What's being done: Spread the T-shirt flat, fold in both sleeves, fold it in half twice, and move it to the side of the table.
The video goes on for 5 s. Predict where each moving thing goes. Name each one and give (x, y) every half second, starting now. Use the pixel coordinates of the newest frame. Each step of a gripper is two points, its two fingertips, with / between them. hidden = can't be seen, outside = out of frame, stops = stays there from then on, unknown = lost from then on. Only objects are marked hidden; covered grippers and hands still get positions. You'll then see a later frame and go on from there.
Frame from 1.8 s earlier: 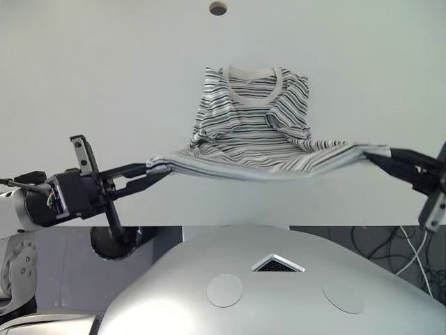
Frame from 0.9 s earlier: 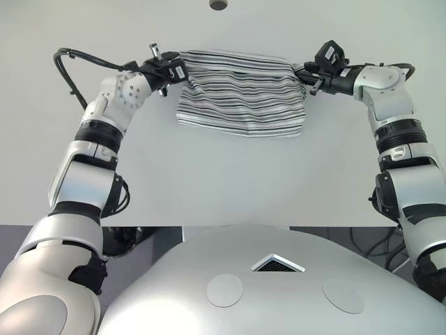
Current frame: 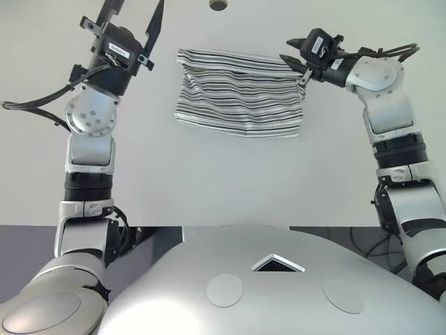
striped T-shirt: (240, 94) (240, 94) (252, 90) (263, 86) (272, 84) (272, 94) (272, 104) (272, 108) stops
left gripper: (125, 0)/(164, 0) (160, 0)/(187, 16) (153, 0)/(181, 15) (146, 0)/(174, 15) (147, 9)/(174, 24) (179, 57)/(194, 71) (210, 104)/(215, 119) (228, 130)/(225, 147) (244, 136)/(237, 154) (249, 137)/(243, 150) (244, 137)/(240, 143)
right gripper: (286, 42)/(279, 55) (298, 59)/(296, 70) (305, 60)/(304, 71) (313, 61)/(312, 72) (317, 67)/(316, 78) (305, 94)/(305, 105) (293, 121)/(294, 133) (289, 132)/(289, 144) (289, 132)/(289, 144) (289, 133)/(289, 145) (299, 138)/(301, 150)

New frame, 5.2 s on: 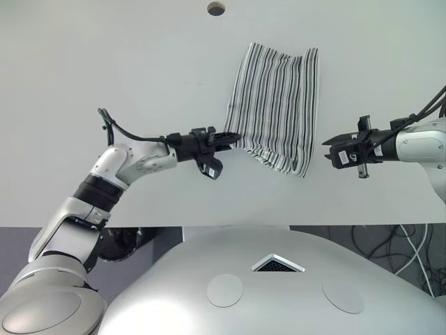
striped T-shirt: (274, 110) (270, 109) (280, 117) (272, 121) (263, 125) (262, 126) (262, 126) (262, 126) (260, 126) (258, 129) (259, 143)
left gripper: (242, 136)/(238, 142) (237, 137)/(233, 143) (230, 144)/(227, 148) (224, 147)/(220, 154) (221, 161)/(218, 170) (219, 165)/(216, 172) (219, 162)/(215, 170) (221, 161)/(216, 170) (219, 164)/(215, 172) (218, 166)/(215, 174) (215, 182)/(211, 190)
right gripper: (321, 144)/(324, 156) (277, 104)/(276, 117) (335, 130)/(337, 136) (318, 107)/(314, 121) (284, 164)/(287, 177) (288, 168)/(288, 186) (285, 173)/(287, 190) (268, 172)/(273, 188) (266, 164)/(272, 180) (271, 173)/(275, 180) (287, 182)/(293, 190)

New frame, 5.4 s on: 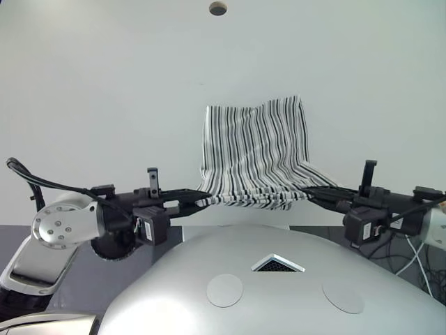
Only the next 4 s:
striped T-shirt: (259, 155) (256, 133) (255, 119) (254, 116) (269, 112) (347, 95) (425, 78) stops
left gripper: (213, 194)/(208, 202) (210, 112)/(207, 122) (195, 72)/(200, 87) (151, 33)/(173, 42) (110, 1)/(147, 2) (112, 6)/(146, 15) (114, 12)/(144, 27) (108, 23)/(133, 30) (104, 30)/(127, 31)
right gripper: (300, 188)/(307, 198) (292, 122)/(292, 129) (280, 92)/(278, 104) (263, 102)/(262, 115) (266, 111)/(265, 123) (355, 88)/(351, 96) (445, 64)/(438, 68) (387, 40)/(376, 42) (353, 25)/(339, 26)

